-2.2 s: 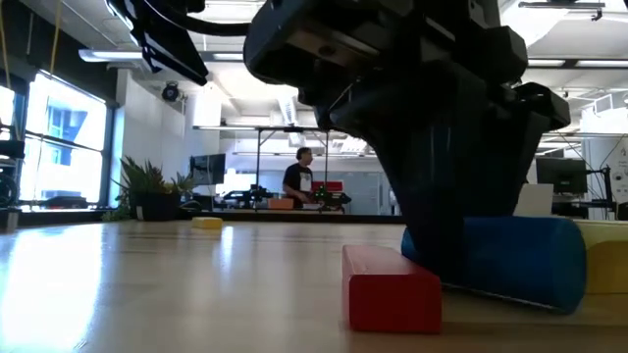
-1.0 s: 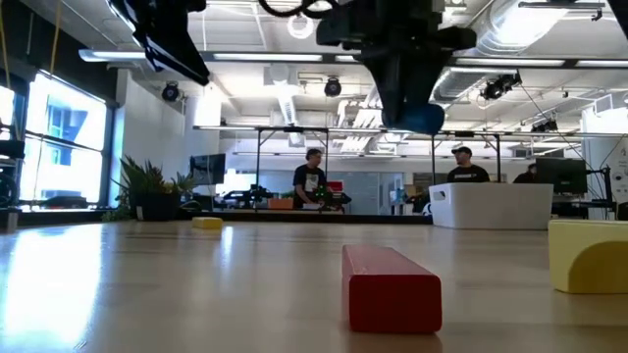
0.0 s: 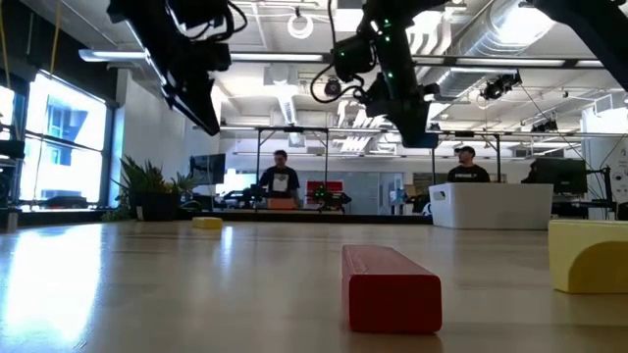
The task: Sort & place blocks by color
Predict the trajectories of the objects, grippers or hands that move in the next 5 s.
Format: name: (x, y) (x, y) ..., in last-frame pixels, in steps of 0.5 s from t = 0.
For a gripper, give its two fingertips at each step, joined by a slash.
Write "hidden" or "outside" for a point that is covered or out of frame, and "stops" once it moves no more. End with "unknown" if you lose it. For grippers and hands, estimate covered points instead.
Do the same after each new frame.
blue cylinder block: (420, 140) (433, 147) (441, 150) (463, 161) (471, 172) hidden hidden hidden hidden hidden hidden
robot's left gripper: (213, 130)/(216, 129) (214, 153)/(219, 151) (208, 171)/(216, 168) (207, 171)/(215, 168) (207, 171)/(215, 169) (208, 170)/(211, 170) (216, 167)/(209, 171) (232, 158)/(228, 163) (236, 163)/(227, 169) (247, 159)/(238, 165) (227, 178)/(215, 183)
robot's right gripper: (412, 145)/(417, 141) (425, 152)/(430, 149) (433, 155)/(439, 153) (444, 160)/(450, 158) (470, 175)/(476, 172) (470, 178)/(478, 172) (468, 179)/(477, 173) (466, 179)/(476, 174) stops

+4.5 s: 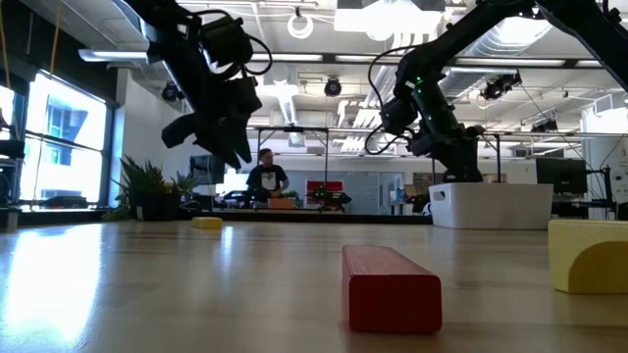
yellow rectangular block: (207, 223) (207, 223) (207, 223) (215, 223) (222, 224) (229, 225) (237, 226) (243, 227) (243, 227) (236, 224) (210, 199)
robot's left gripper: (247, 159)/(238, 165) (227, 178)/(215, 183) (214, 205)/(199, 209) (217, 212)/(203, 217) (220, 221)/(206, 227) (224, 230)/(214, 233) (242, 223)/(221, 231) (247, 218)/(228, 227) (253, 215)/(237, 224) (242, 232)/(229, 237) (229, 203)/(225, 205)
robot's right gripper: (464, 180)/(475, 175) (462, 179)/(472, 175) (457, 179)/(466, 175) (455, 179)/(464, 175) (454, 180)/(462, 176) (450, 180)/(460, 178) (446, 179)/(456, 178) (442, 179)/(451, 177) (434, 181)/(444, 180) (433, 182)/(442, 180) (429, 175)/(438, 174)

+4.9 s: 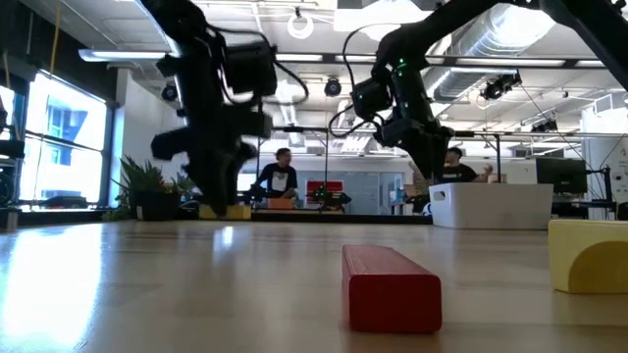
yellow rectangular block: (225, 212) (149, 148) (88, 96) hidden hidden hidden hidden hidden hidden hidden hidden
yellow arch block: (614, 257) (614, 257) (614, 257) (614, 257) (614, 257) (614, 257) (614, 257) (614, 257) (613, 256) (589, 242) (500, 175)
robot's left gripper: (231, 217)/(226, 219) (192, 154)/(188, 153) (81, 108)/(67, 101) outside outside outside outside outside (52, 117)/(3, 95) (137, 129)/(117, 120) (153, 133)/(139, 126)
robot's right gripper: (431, 180)/(441, 179) (415, 144)/(429, 147) (397, 117)/(416, 125) (391, 66)/(417, 88) (417, 18)/(457, 48) outside/(538, 33) (558, 42)/outside outside outside outside (496, 178)/(530, 184)

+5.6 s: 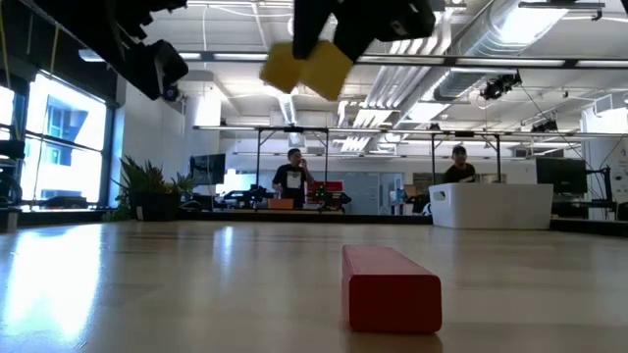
yellow arch block: (306, 69) (243, 24) (226, 22) (216, 22) (197, 39) (169, 65) hidden hidden hidden hidden hidden
robot's left gripper: (161, 114)/(130, 93) (212, 56)/(186, 20) (224, 52)/(204, 16) (223, 49)/(208, 23) (220, 45)/(210, 29) (122, 80)/(103, 61) outside outside outside outside outside
robot's right gripper: (315, 74)/(336, 88) (249, 22)/(264, 40) (234, 21)/(245, 39) (224, 21)/(234, 39) (223, 19)/(235, 42) (238, 16)/(251, 49) (270, 32)/(260, 61) (310, 35)/(267, 51) (360, 128)/(295, 130) (394, 166)/(318, 165) (413, 195)/(321, 186)

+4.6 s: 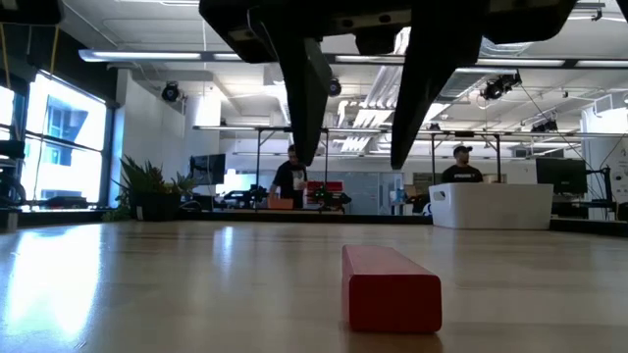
red rectangular block: (390, 289) (390, 289) (387, 289) (356, 285) (409, 266) (508, 185) (606, 105) hidden hidden hidden hidden
robot's right gripper: (398, 172)/(320, 168) (408, 215)/(315, 203) (425, 289)/(329, 274) (406, 310)/(373, 303) (416, 286)/(400, 278) (564, 198)/(540, 190) (624, 124)/(605, 120) outside outside outside outside

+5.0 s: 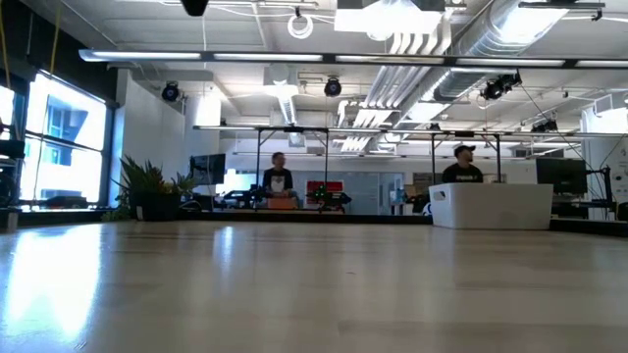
robot's left gripper: outside outside (167, 5)/outside (174, 59)/(165, 41) (177, 80)/(171, 65) (177, 94)/(170, 83) stops
robot's right gripper: outside outside outside/(430, 16) (415, 18)/(418, 41) (458, 55)/(459, 79) (494, 59)/(487, 82) (500, 89)/(489, 111) stops

